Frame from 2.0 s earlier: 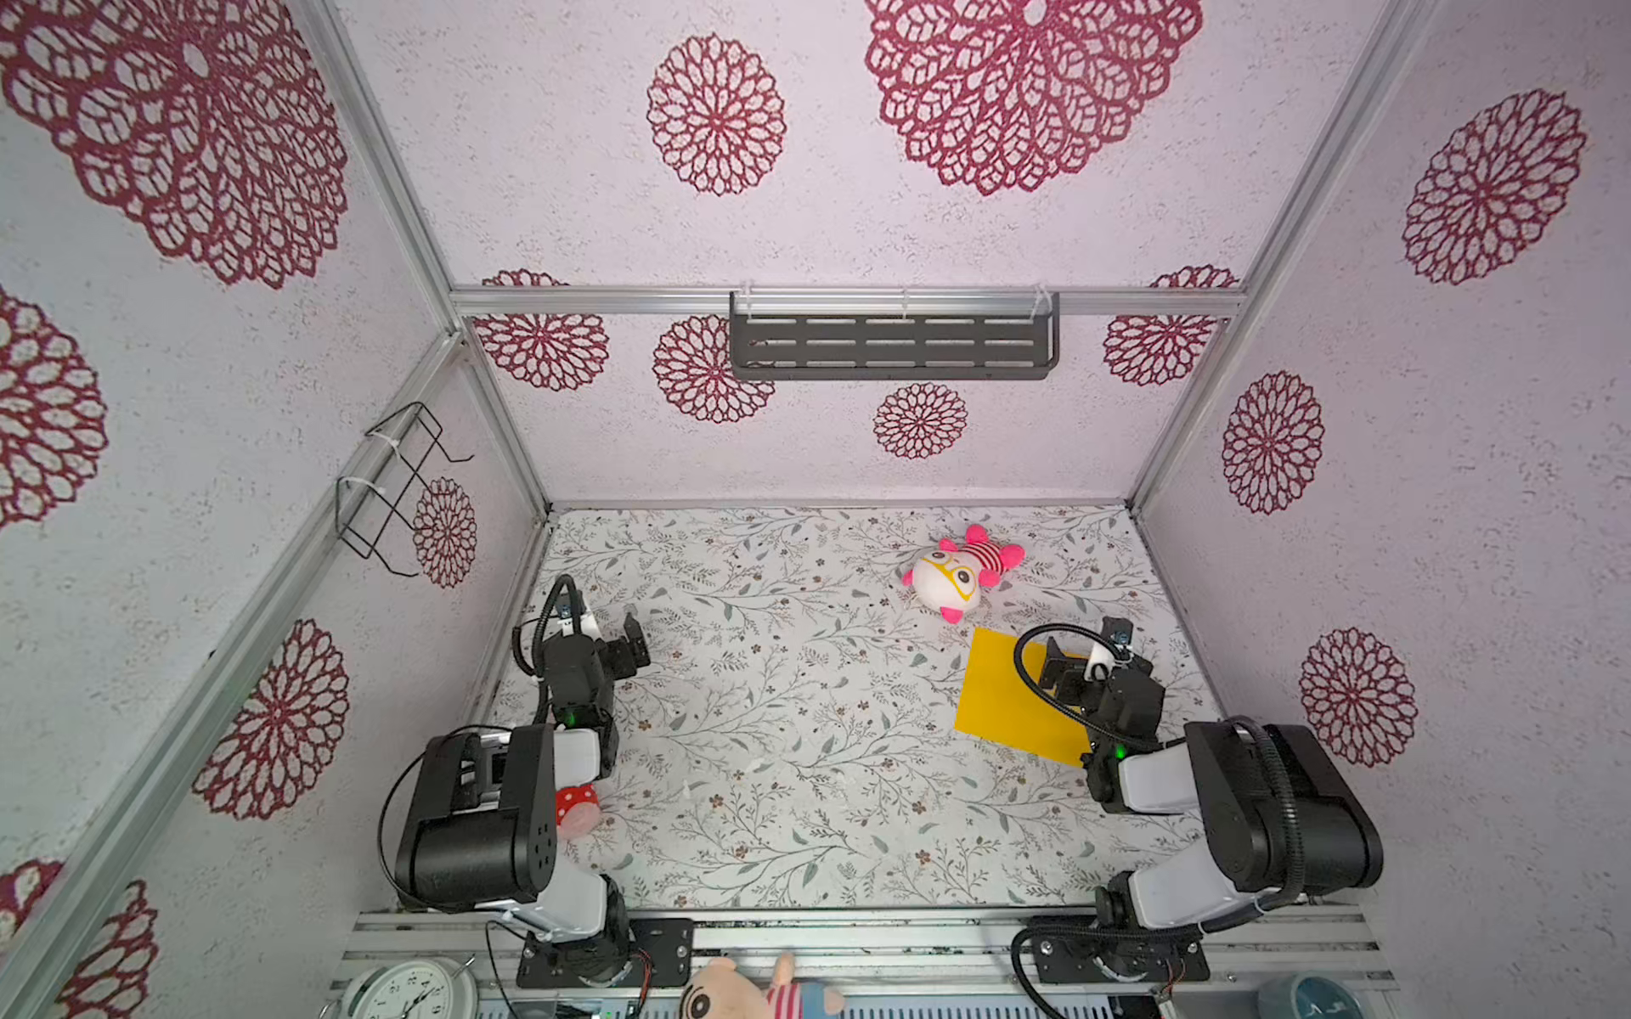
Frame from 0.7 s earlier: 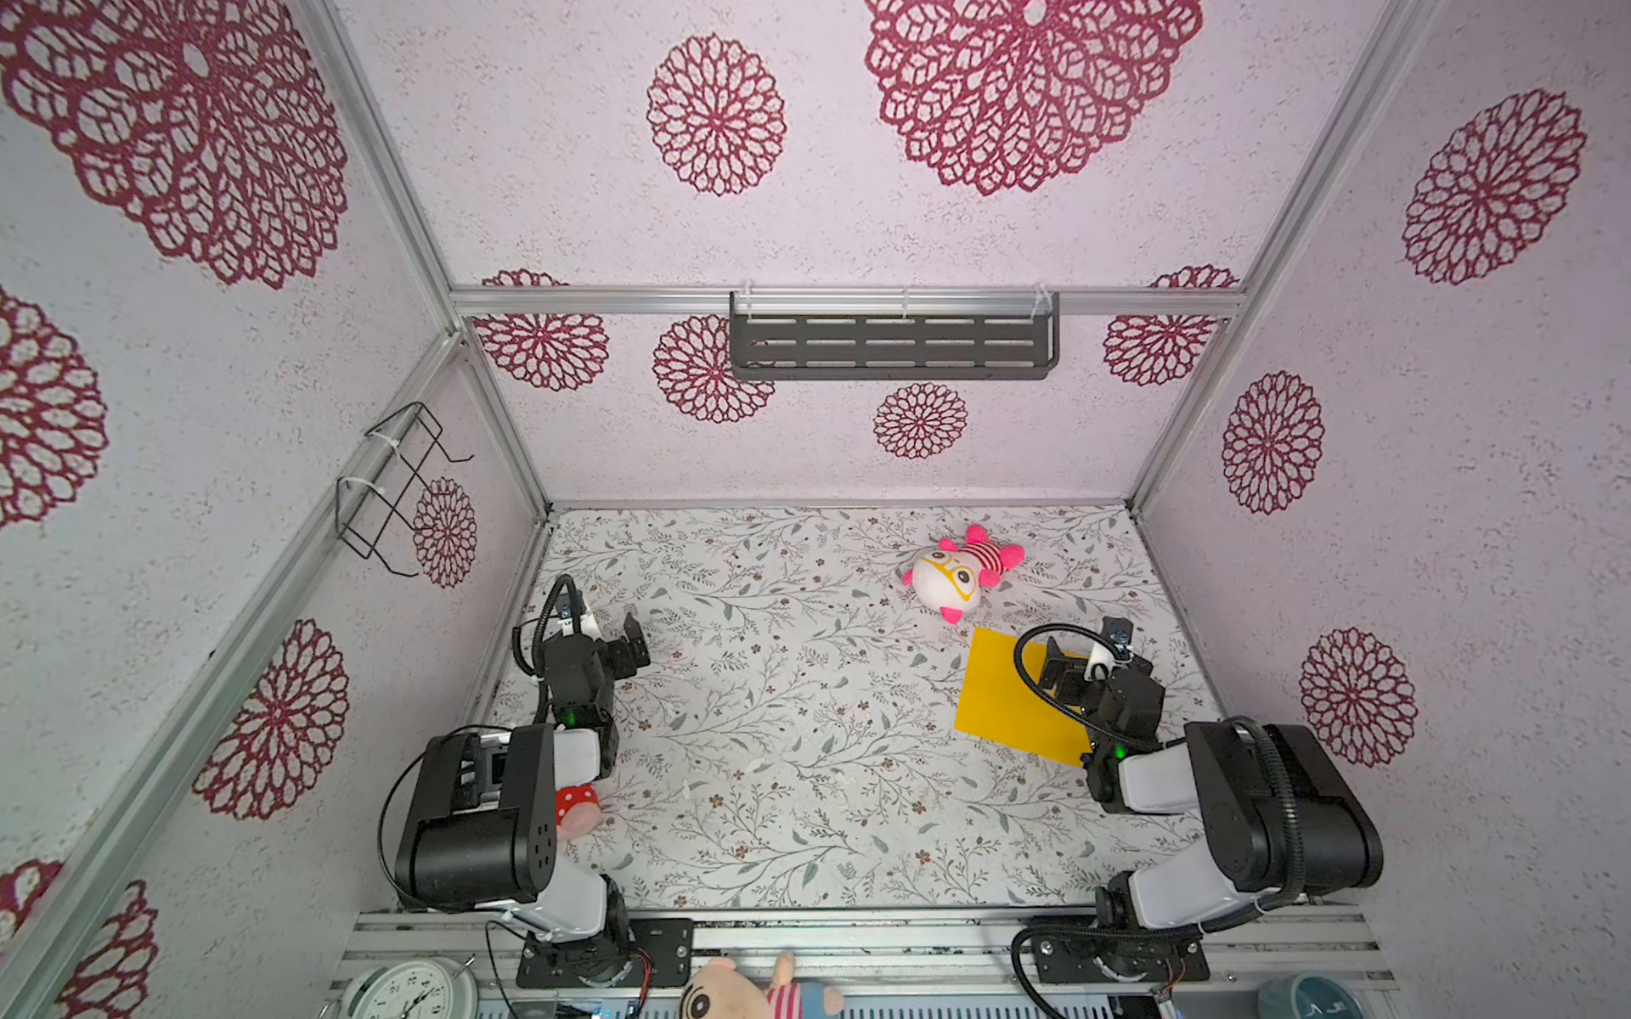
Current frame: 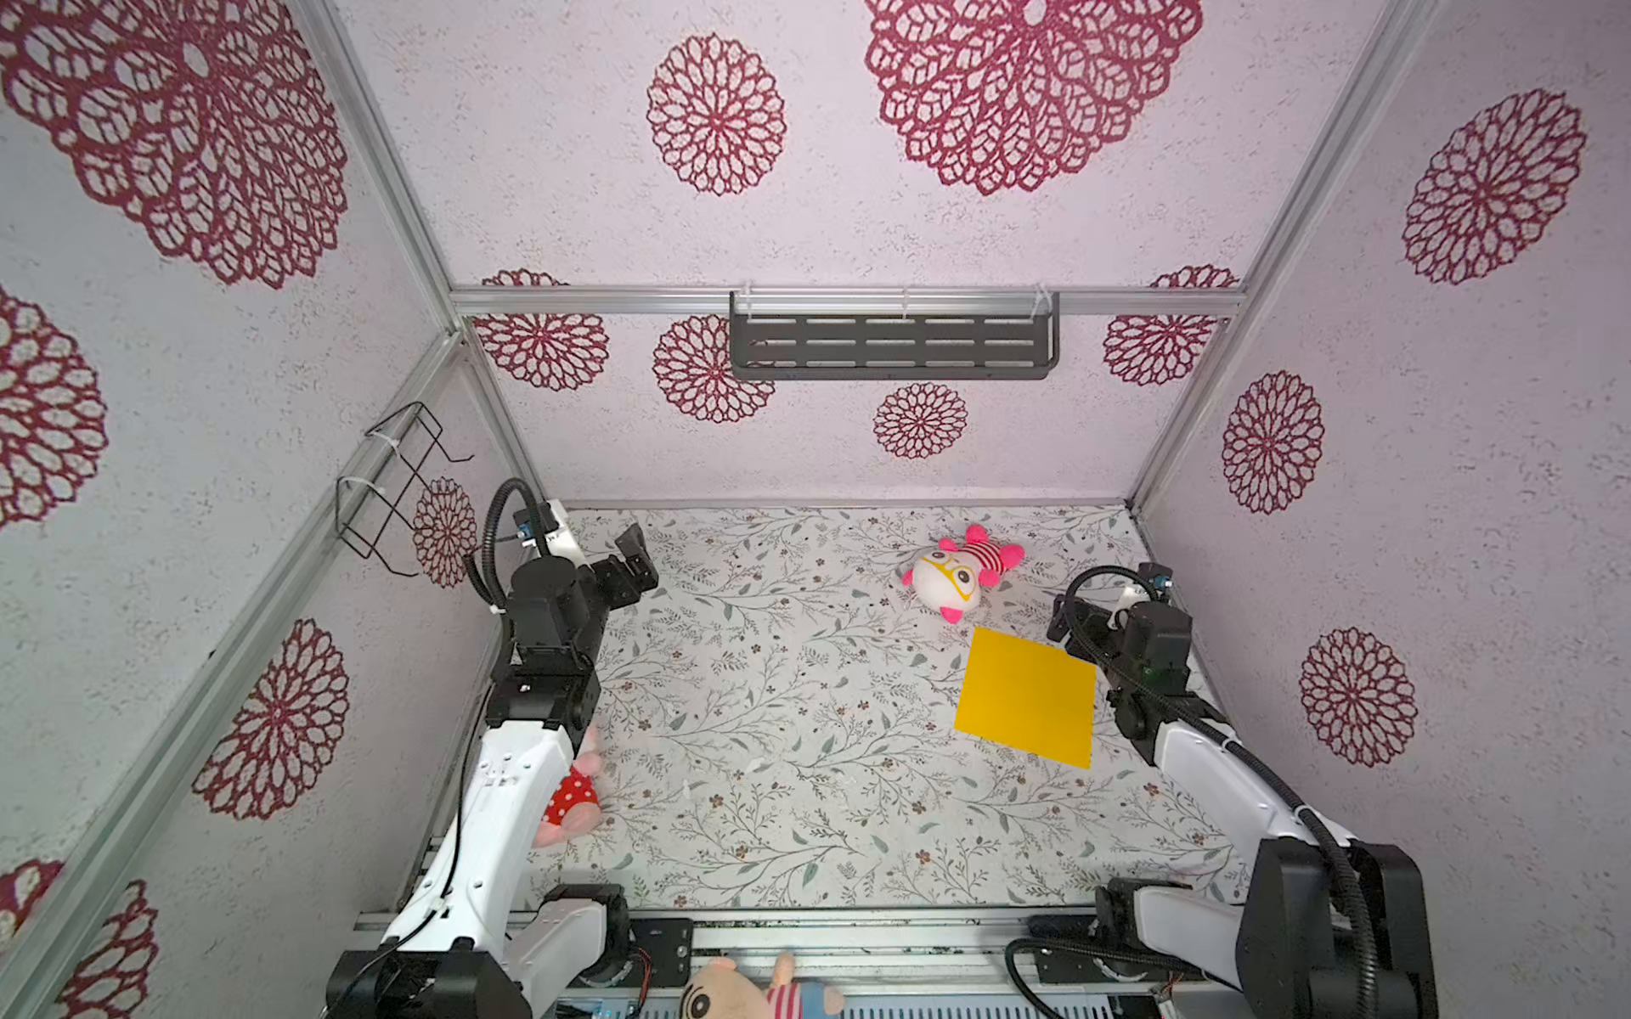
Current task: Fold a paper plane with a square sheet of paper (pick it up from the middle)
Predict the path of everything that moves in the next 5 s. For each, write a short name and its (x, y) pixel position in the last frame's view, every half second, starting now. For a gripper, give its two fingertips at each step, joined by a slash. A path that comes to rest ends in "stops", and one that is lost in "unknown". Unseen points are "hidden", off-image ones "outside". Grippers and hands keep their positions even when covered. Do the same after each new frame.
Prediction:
yellow paper sheet: (1027, 695) (1027, 695) (1024, 698) (918, 713) (898, 719) (899, 722) (900, 728) stops
robot's left gripper: (570, 552)/(634, 529) (615, 579)/(672, 560) (643, 586)/(698, 569) (701, 612)/(750, 592) (785, 662)/(828, 635) (810, 675)/(853, 645) (830, 696)/(871, 671) (856, 716)/(897, 697) stops
robot's right gripper: (1060, 599)/(1118, 621) (1017, 645)/(1057, 673) (993, 657)/(1031, 682) (884, 675)/(918, 691) (888, 659)/(922, 674) (902, 687)/(938, 700) (909, 707)/(940, 725) (917, 715)/(946, 730) (914, 719)/(941, 733) (910, 716)/(935, 731) (921, 727)/(945, 742)

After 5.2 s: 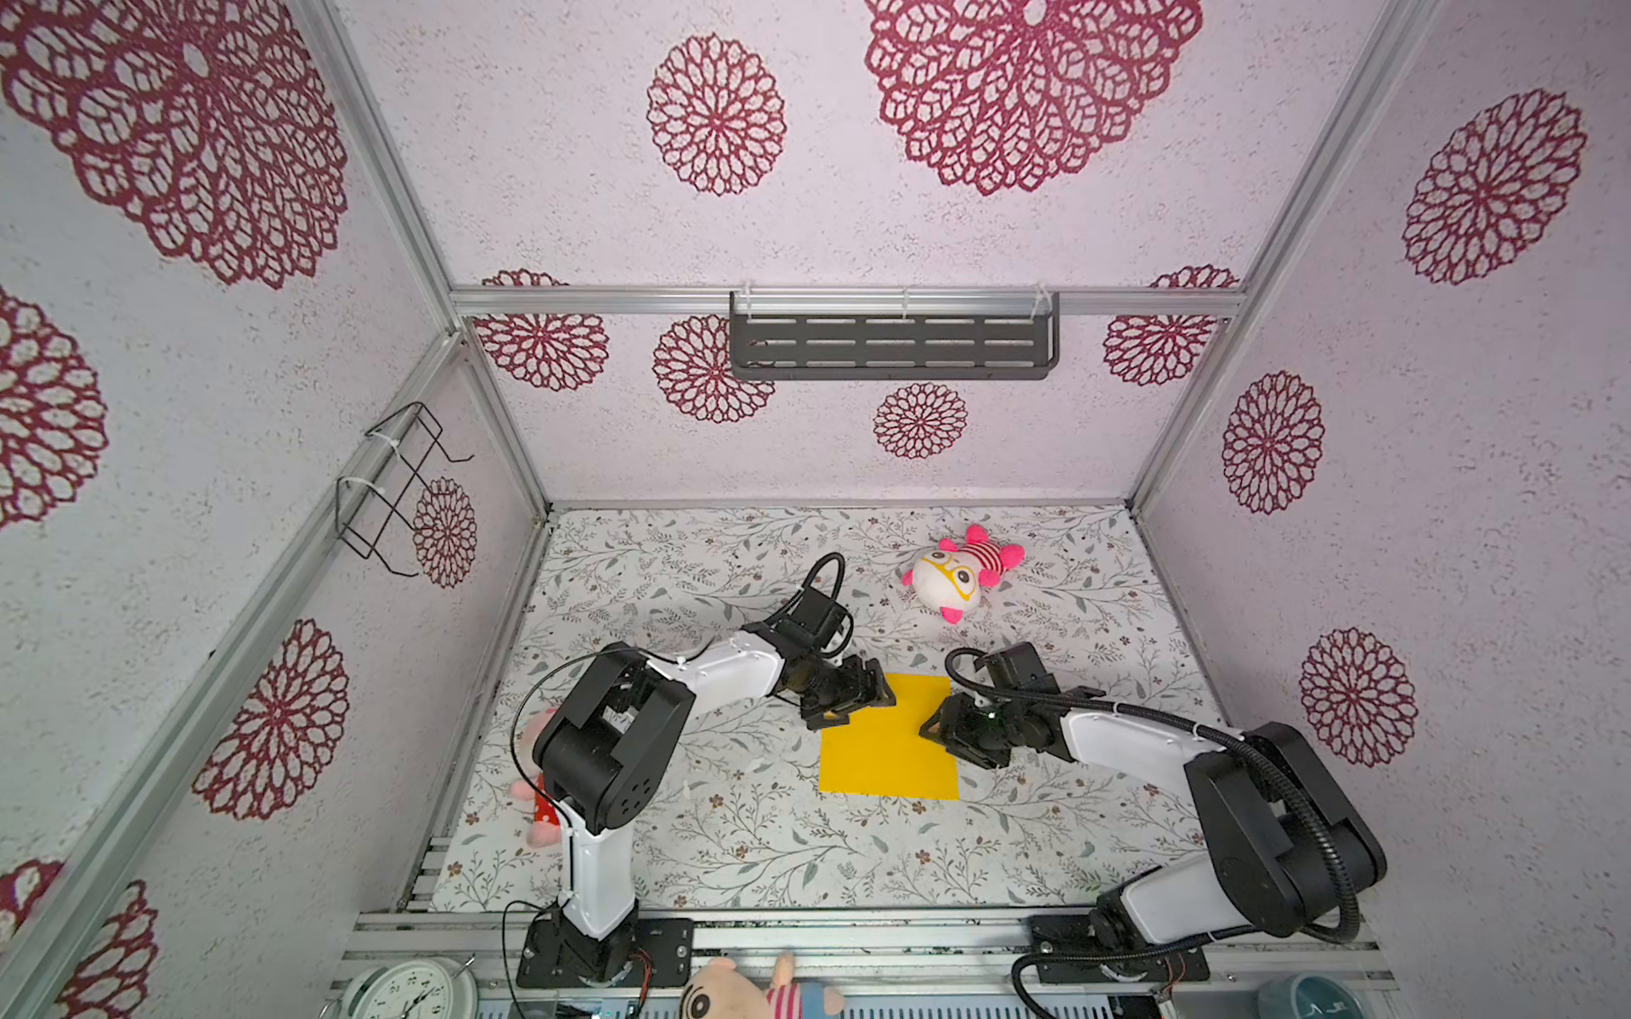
yellow paper sheet: (889, 734) (884, 734) (877, 729) (866, 722) (853, 711) (838, 698) (803, 660) stops
robot's left gripper: (852, 720)/(895, 703) (853, 737)/(898, 720) (851, 738)/(894, 720) (850, 735)/(891, 717) (854, 724)/(875, 715) (857, 675)/(869, 669) (794, 686)/(825, 674) (770, 655)/(806, 640) (765, 662)/(802, 644) (768, 662)/(803, 637) (779, 661)/(803, 643)
robot's right gripper: (922, 733)/(946, 747) (918, 734)/(940, 748) (908, 730)/(928, 744) (894, 730)/(910, 740) (883, 729)/(897, 738) (909, 672)/(928, 688) (887, 676)/(907, 687) (841, 649)/(857, 656) (834, 648)/(847, 653) (822, 649)/(833, 654) (806, 656)/(817, 660)

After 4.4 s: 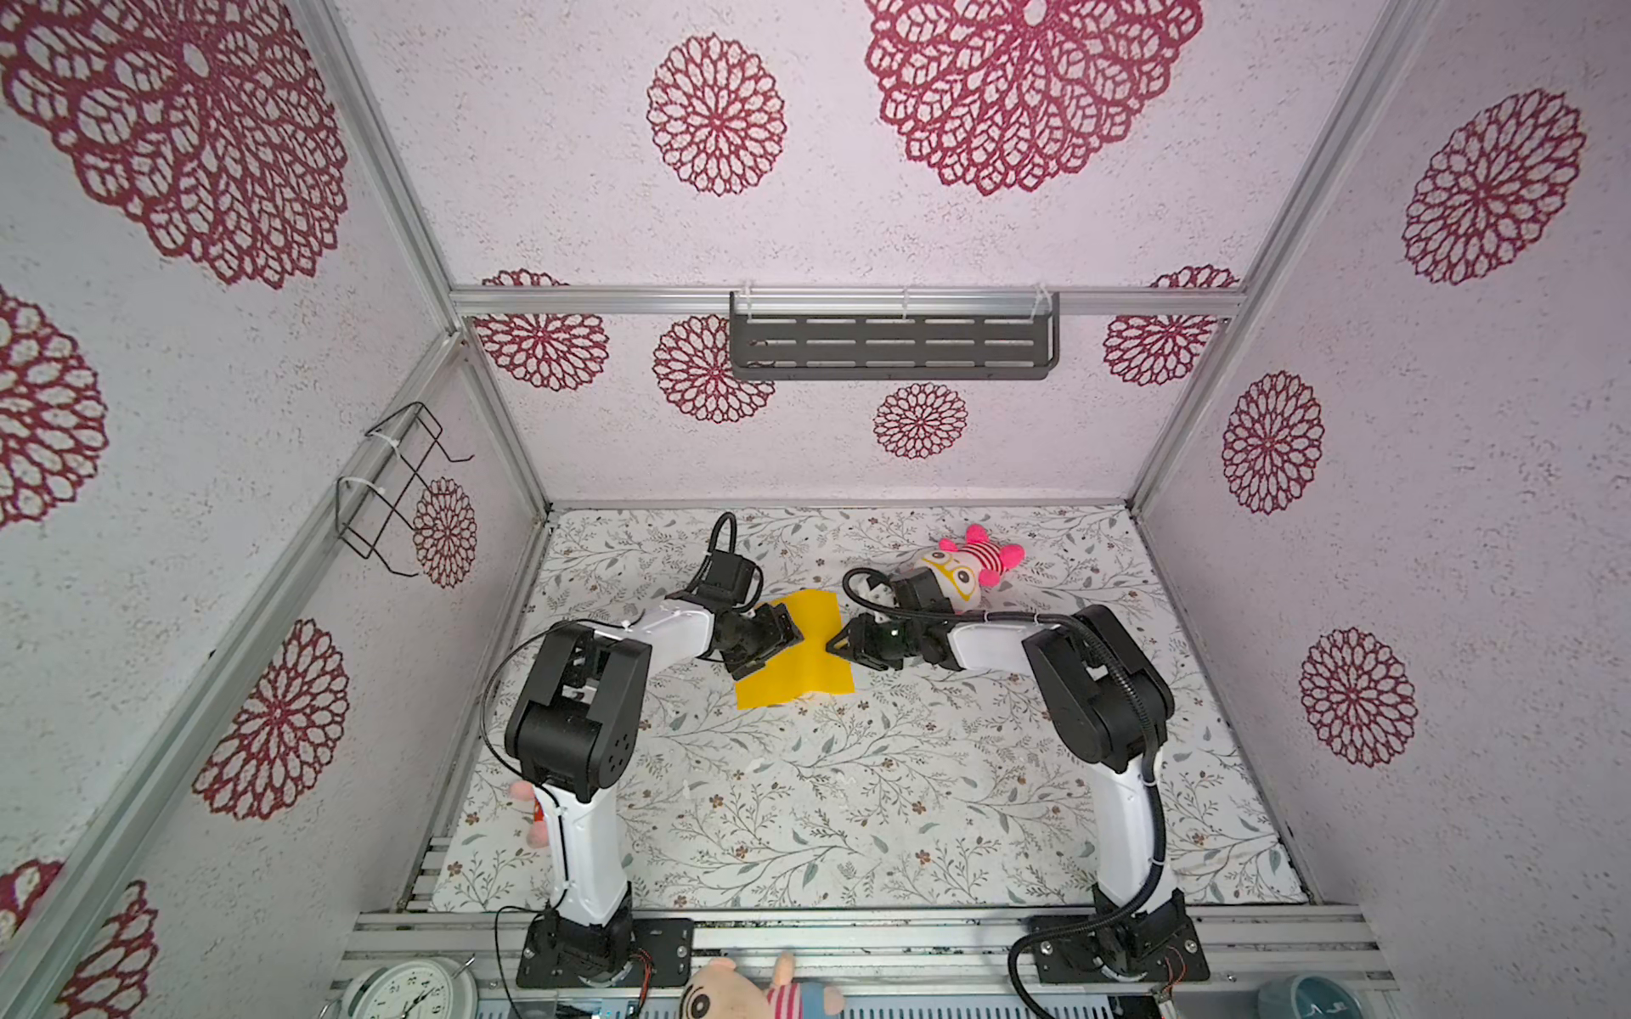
yellow paper sheet: (793, 650) (794, 652) (798, 653) (820, 639) (831, 637) (828, 648) (828, 652) (828, 658) (830, 670) (840, 669) (856, 673)
robot's left gripper: (767, 663)/(803, 639) (776, 661)/(805, 640) (788, 667)/(798, 661) (816, 645)/(823, 640) (822, 653)/(829, 646) (823, 667)/(830, 660) (824, 671)/(831, 664) (821, 676)/(832, 666) (796, 697)/(824, 675) (774, 684)/(811, 661) (775, 691)/(815, 671)

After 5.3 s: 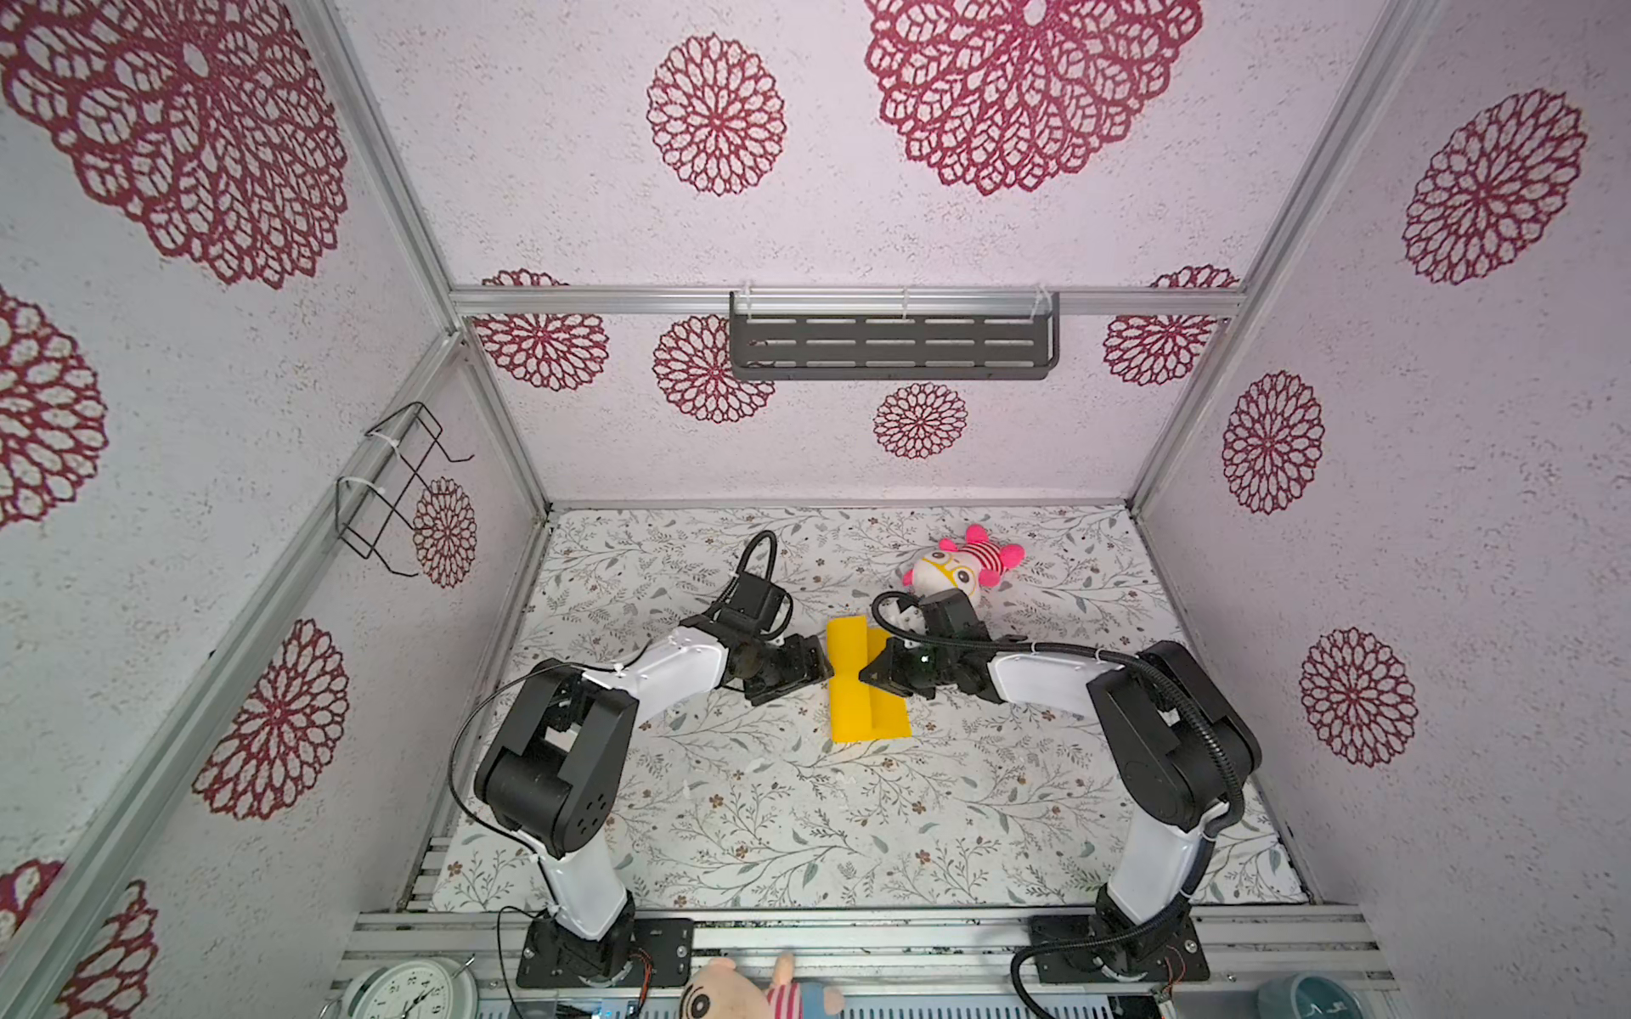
robot's left gripper: (792, 689)/(832, 673) (810, 692)/(848, 680) (826, 692)/(854, 682) stops
robot's right gripper: (862, 675)/(863, 676) (875, 682)/(876, 682) (885, 680)/(886, 681) (887, 677)/(893, 678) (917, 649)/(949, 661) (921, 646)/(953, 658) (913, 653)/(940, 663) (909, 655)/(933, 665) (903, 662)/(923, 671) (888, 671)/(900, 677) (882, 675)/(892, 680)

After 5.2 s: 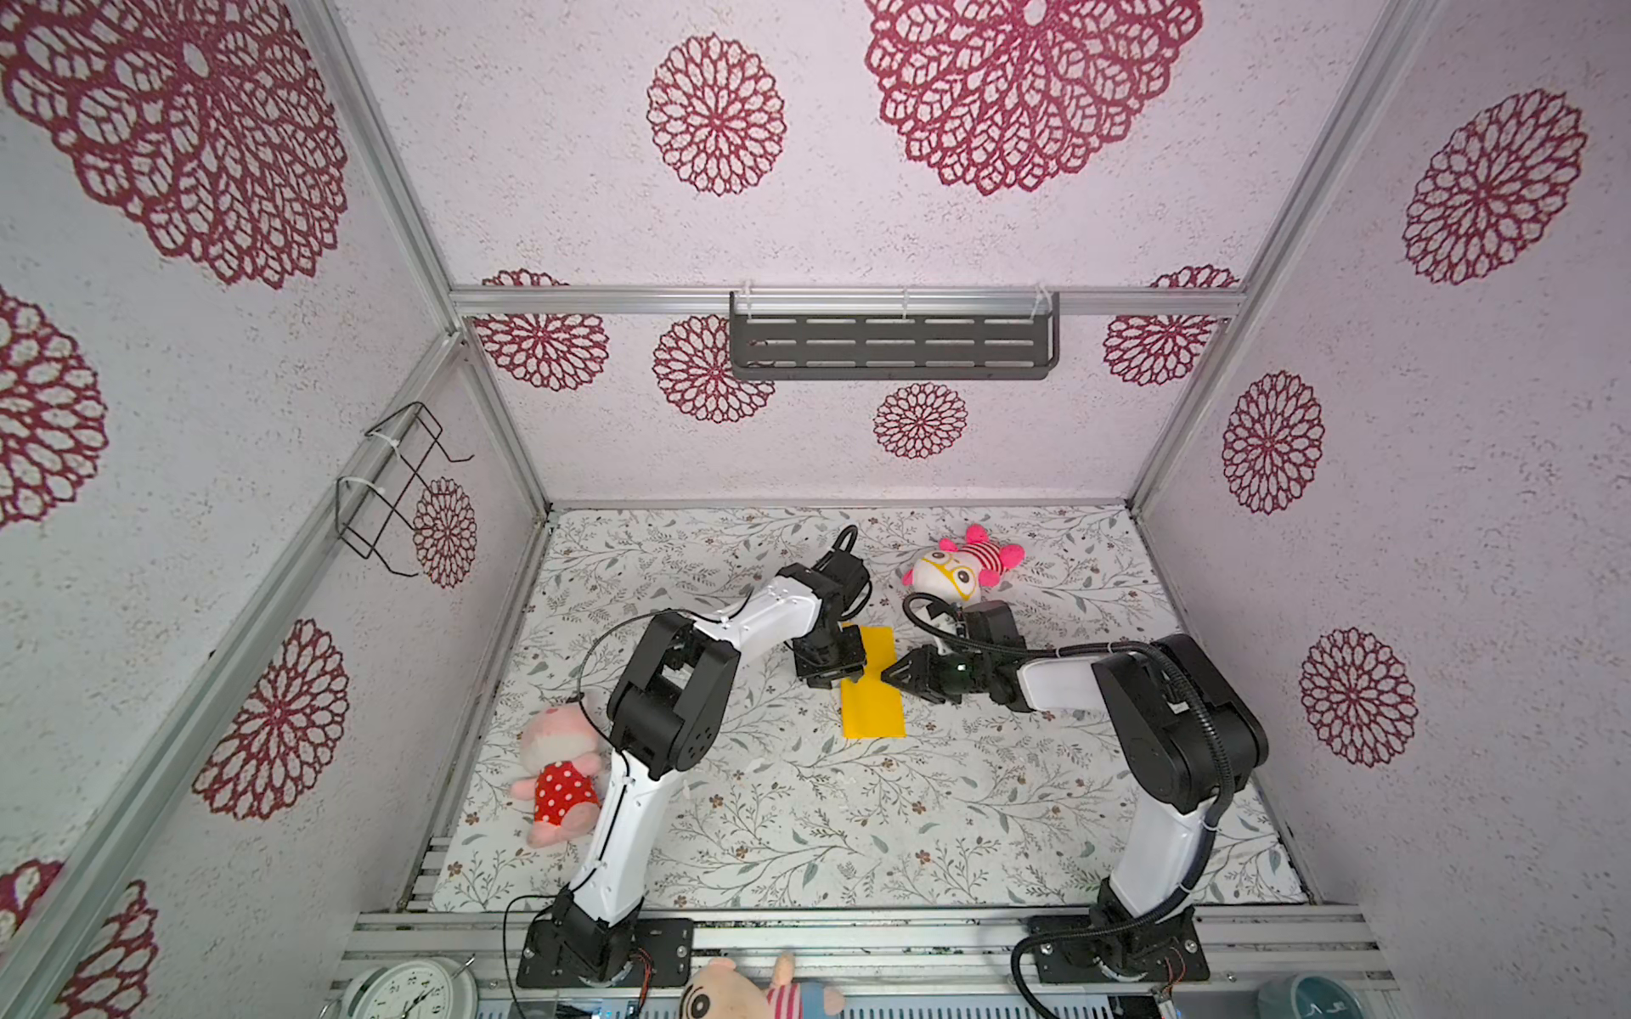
robot's left gripper: (829, 695)/(853, 689) (829, 695)/(853, 689) (831, 684)/(856, 678) (854, 658)/(862, 653) (862, 678)/(862, 678) (853, 688)/(854, 688) (814, 680)/(814, 680) (852, 691)/(853, 691) (828, 704)/(828, 704) (849, 695)/(849, 695) (845, 721)/(845, 721)

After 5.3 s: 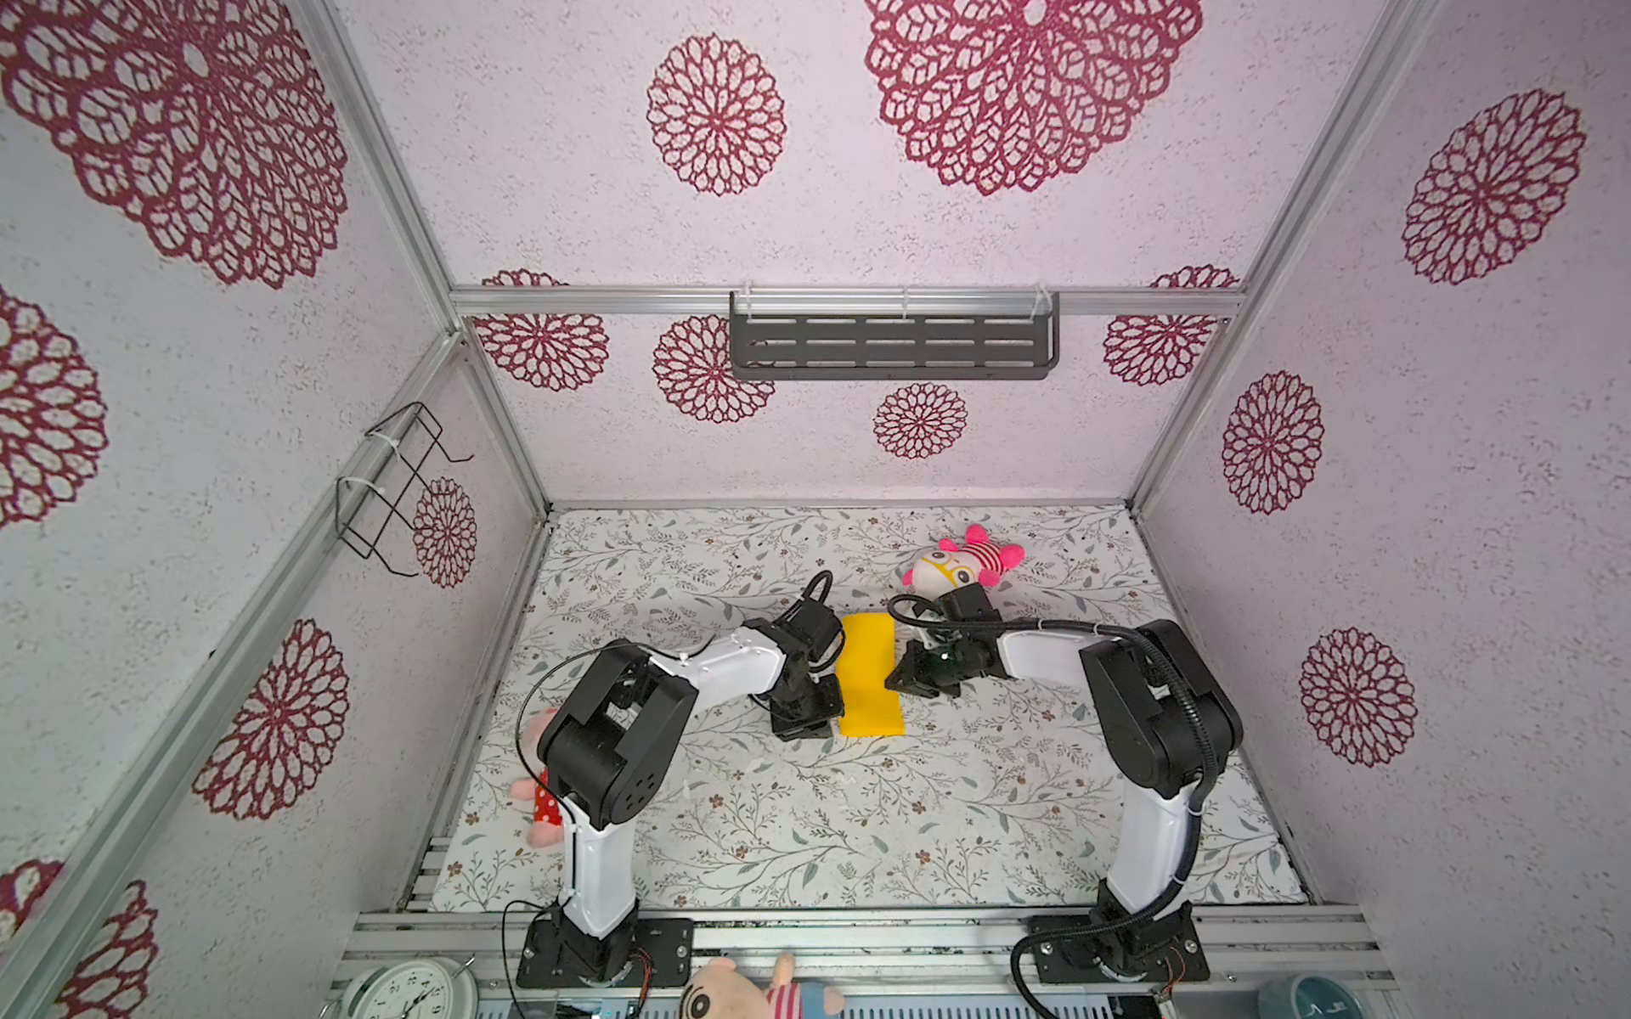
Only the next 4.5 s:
robot's left gripper: (829, 734)/(829, 734) (847, 661)/(847, 661) (853, 669)/(854, 669) (849, 674)/(849, 674) (848, 674)/(848, 674) (849, 673)/(849, 673) (840, 664)/(840, 664) (820, 669)/(820, 669) (841, 644)/(841, 644) (831, 650)/(831, 649)
robot's right gripper: (888, 690)/(891, 691) (888, 689)/(890, 690) (888, 689)/(890, 690) (886, 685)/(889, 687) (880, 653)/(885, 654) stops

